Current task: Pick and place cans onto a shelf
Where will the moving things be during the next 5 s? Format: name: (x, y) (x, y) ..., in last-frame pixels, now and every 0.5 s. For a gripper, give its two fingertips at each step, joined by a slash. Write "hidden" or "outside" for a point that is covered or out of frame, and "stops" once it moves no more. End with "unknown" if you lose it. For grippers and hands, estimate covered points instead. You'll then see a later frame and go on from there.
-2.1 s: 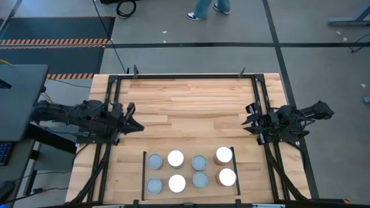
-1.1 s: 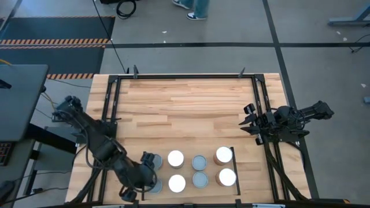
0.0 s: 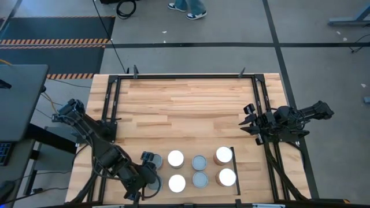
robot's left gripper: (155, 180)/(154, 182) (155, 178)/(155, 179) (154, 173)/(154, 175) (158, 156)/(158, 158) (157, 162)/(157, 164) (156, 166)/(156, 168) (158, 168)/(158, 170) (157, 165)/(156, 167) (157, 163)/(157, 164) stops

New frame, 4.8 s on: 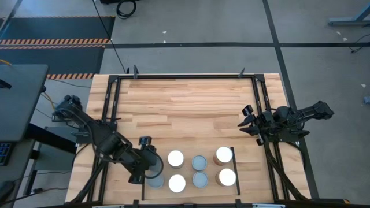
robot's left gripper: (156, 163)/(155, 164) (155, 168)/(155, 170) (158, 183)/(157, 185) stops

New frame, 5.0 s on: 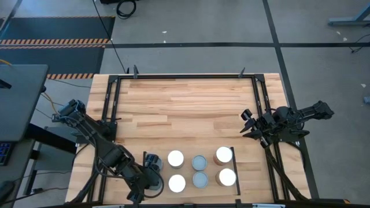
robot's left gripper: (158, 184)/(157, 185) (156, 182)/(155, 184) (151, 130)/(151, 132) (131, 103)/(131, 104) (137, 116)/(137, 117) (141, 118)/(140, 119) (143, 125)/(142, 127) (144, 124)/(143, 125) (143, 124)/(143, 126) (145, 121)/(145, 122) (145, 120)/(145, 121)
robot's right gripper: (242, 135)/(240, 132) (251, 129)/(249, 126) (254, 125)/(252, 122) (244, 119)/(242, 116) (234, 112)/(234, 109) stops

